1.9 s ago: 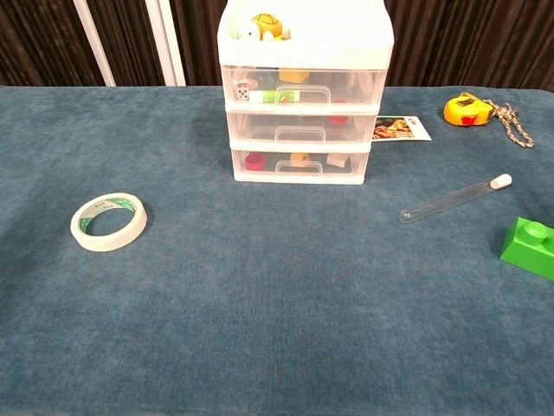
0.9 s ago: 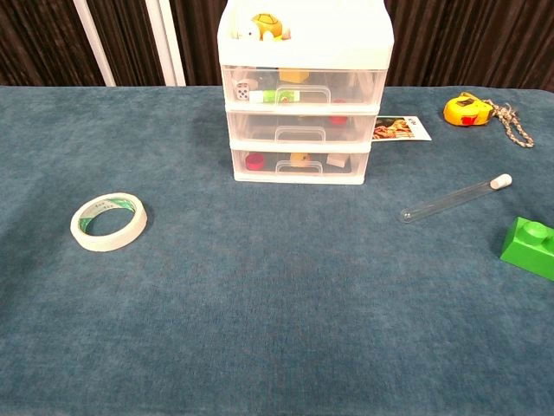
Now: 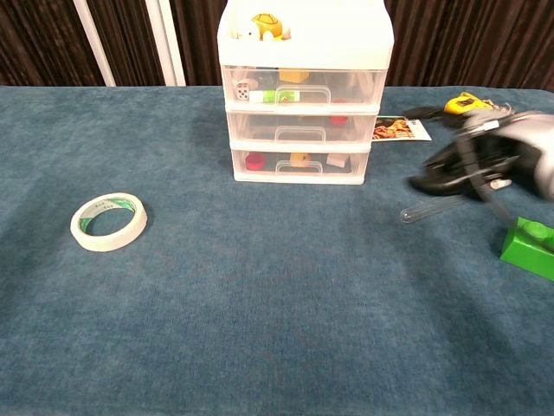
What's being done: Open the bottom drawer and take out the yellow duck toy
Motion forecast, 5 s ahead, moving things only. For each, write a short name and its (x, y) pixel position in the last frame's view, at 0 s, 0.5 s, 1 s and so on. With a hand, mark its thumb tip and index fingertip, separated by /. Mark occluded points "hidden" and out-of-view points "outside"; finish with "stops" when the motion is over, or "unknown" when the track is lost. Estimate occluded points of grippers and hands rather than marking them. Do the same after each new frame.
white plastic drawer cabinet: (303, 88) (303, 88) (303, 88) (303, 88) (303, 88) (303, 88) (303, 88) (301, 87) (297, 88) (294, 89) (289, 90)
clear plastic drawer: (299, 159) (299, 159) (299, 159) (299, 159) (299, 159) (299, 159) (299, 159) (297, 157) (294, 158) (291, 159) (285, 163)
yellow duck toy: (299, 159) (299, 159) (299, 159) (299, 159) (299, 159) (299, 159) (299, 159) (297, 157) (294, 158) (292, 161) (285, 165)
silver and black robot hand: (410, 181)/(405, 114) (323, 202)/(321, 151) (290, 206)/(293, 165) (280, 208)/(285, 171) (275, 208)/(281, 174) (276, 204)/(281, 172) (274, 202)/(280, 172) (269, 201)/(278, 170) (266, 204)/(273, 171) (264, 207)/(270, 174) (258, 214)/(261, 180)

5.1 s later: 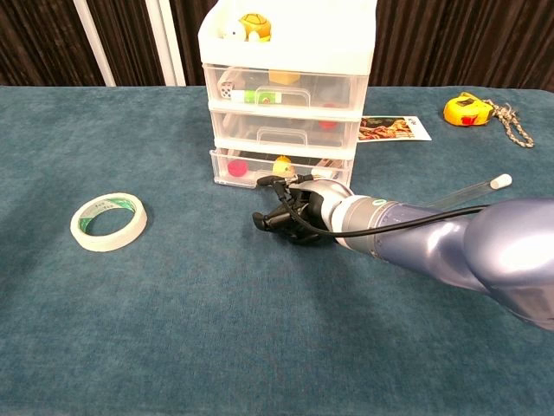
clear plastic drawer: (283, 164) (282, 166) (282, 166) (282, 166) (282, 166) (281, 168) (278, 177) (275, 188) (273, 194) stops
yellow duck toy: (283, 166) (281, 169) (281, 169) (281, 169) (281, 170) (281, 173) (276, 185) (274, 197) (271, 204) stops
silver and black robot hand: (256, 216)/(259, 182) (261, 215)/(254, 184) (275, 197)/(268, 157) (293, 189)/(284, 146) (297, 202)/(288, 164) (287, 201)/(282, 168) (280, 207)/(269, 179) (279, 216)/(262, 194) (279, 220)/(261, 202) (276, 190)/(261, 153) (287, 168)/(261, 131)

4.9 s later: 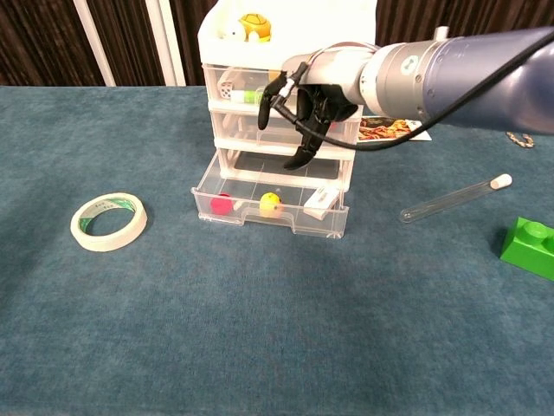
yellow duck toy: (271, 205) (271, 205) (271, 205) (271, 205) (268, 205) (266, 206) (265, 207) (262, 205) (255, 183) (302, 155) (390, 168)
silver and black robot hand: (287, 166)/(261, 127) (290, 174)/(259, 143) (289, 197)/(254, 176) (288, 205)/(254, 188) (287, 209)/(248, 192) (281, 209)/(248, 198) (279, 209)/(248, 201) (276, 209)/(248, 201) (267, 192)/(241, 177) (315, 165)/(290, 147) (402, 179)/(379, 164)

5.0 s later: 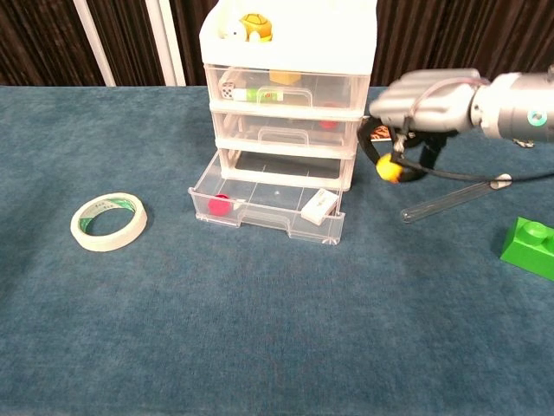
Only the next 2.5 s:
yellow duck toy: (390, 168) (418, 215) (436, 227) (424, 226) stops
glass test tube with white stopper: (456, 198) (456, 198) (456, 198) (445, 186) stops
silver and black robot hand: (402, 179)/(379, 164) (430, 224)/(408, 211) (449, 237)/(425, 224) (474, 224)/(403, 183) (523, 163)/(458, 106) outside

